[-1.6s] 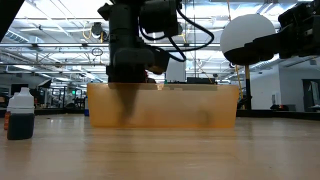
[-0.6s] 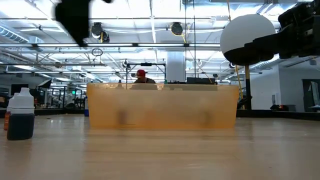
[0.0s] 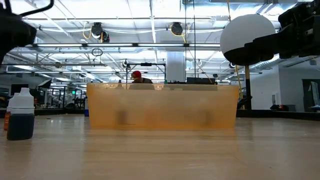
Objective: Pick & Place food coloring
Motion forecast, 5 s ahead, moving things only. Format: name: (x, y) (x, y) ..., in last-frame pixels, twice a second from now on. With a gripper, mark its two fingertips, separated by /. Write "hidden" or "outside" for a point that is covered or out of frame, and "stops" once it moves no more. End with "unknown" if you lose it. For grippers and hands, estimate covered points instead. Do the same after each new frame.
small orange food coloring bottle: hidden hidden hidden hidden (93, 22) (137, 38) (168, 76) (171, 113) stops
robot's left gripper: outside outside outside outside (38, 71)/(41, 68) (146, 35)/(148, 31) (176, 86)/(178, 85) (172, 115)/(174, 114) (171, 114)/(176, 113) (169, 84)/(174, 81) (91, 58)/(92, 56)

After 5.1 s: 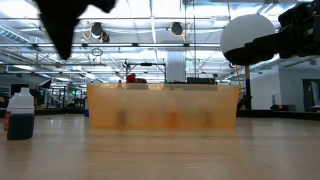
small red-brown food coloring bottle: (14, 112) (14, 112) (14, 112) (14, 112) (14, 112) hidden (113, 41) (116, 73) (122, 108) (126, 111) (126, 111)
robot's left gripper: (68, 62)/(69, 61) (28, 96)/(34, 97) (18, 110)/(24, 110) (14, 116)/(19, 119) (17, 120)/(20, 121) (24, 119)/(25, 119) (101, 43)/(103, 40) (123, 83)/(125, 82) (121, 118)/(123, 119) (120, 101)/(127, 98) (85, 56)/(84, 45)

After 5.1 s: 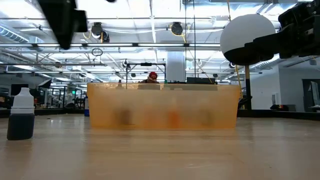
small orange food coloring bottle: (174, 113) (174, 113) (174, 113) (174, 113) (174, 113) (174, 113) (174, 113) (177, 113) (180, 113) (183, 113) (184, 114)
small dark blue food coloring bottle: (22, 115) (22, 115) (22, 115) (26, 114) (73, 83) (120, 52) (159, 35) (165, 77) (166, 104) (164, 111) (167, 112)
robot's left gripper: (70, 52)/(63, 38) (37, 89)/(11, 86) (41, 93)/(17, 92) (36, 123)/(14, 128) (41, 124)/(28, 126) (93, 62)/(89, 60) (170, 36)/(170, 34) (170, 91)/(170, 92) (172, 111)/(171, 112) (170, 117)/(170, 118) (171, 96)/(174, 93)

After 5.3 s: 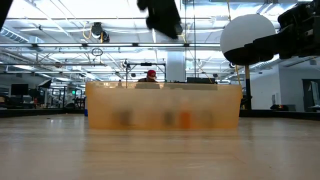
tall bottle with black nozzle: hidden hidden hidden hidden hidden hidden hidden hidden (177, 60) (182, 65) (190, 75)
robot's left gripper: (179, 42)/(181, 26) (138, 18)/(129, 1) (98, 40)/(90, 26) (91, 67)/(86, 57) stops
robot's right gripper: (252, 48)/(246, 51) (252, 48)/(246, 51) (247, 42)/(243, 44) (248, 38)/(244, 47) (228, 32)/(229, 38) (184, 66)/(186, 65) (177, 88)/(178, 86) (179, 99)/(180, 96) (180, 86)/(180, 85) (188, 48)/(187, 49) (201, 72)/(199, 72)

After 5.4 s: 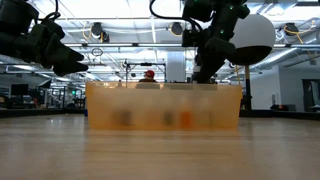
tall bottle with black nozzle: (198, 84) (197, 92) (197, 98) stops
robot's right gripper: (199, 82)/(198, 82) (201, 95)/(200, 95) (200, 95)/(198, 95) (184, 57)/(185, 57) (170, 66)/(172, 66) (168, 86)/(168, 85) (176, 97)/(175, 96) (175, 97)/(175, 95) (167, 95)/(168, 94) (171, 101)/(177, 100) (189, 114)/(193, 111)

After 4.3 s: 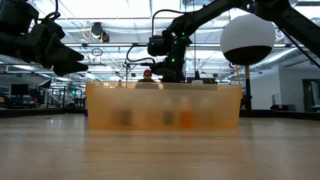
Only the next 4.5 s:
tall green food coloring bottle: hidden hidden hidden hidden (158, 53) (165, 49) (169, 45) (170, 44) (167, 44) (166, 44)
robot's left gripper: (91, 68)/(86, 59) (91, 68)/(86, 59) (91, 68)/(86, 59) (91, 68)/(86, 59) (91, 69)/(86, 59) (91, 68)/(86, 59) (94, 43)/(91, 29) (93, 49)/(93, 36) (121, 46)/(120, 37) (159, 37)/(160, 32)
robot's right gripper: (171, 97)/(176, 96) (182, 112)/(187, 109) (194, 115)/(197, 112) (187, 112)/(187, 112) (175, 69)/(175, 69) (186, 56)/(185, 56) (192, 58)/(191, 58) (191, 58)/(191, 58) (188, 57)/(187, 57) (188, 58)/(187, 58)

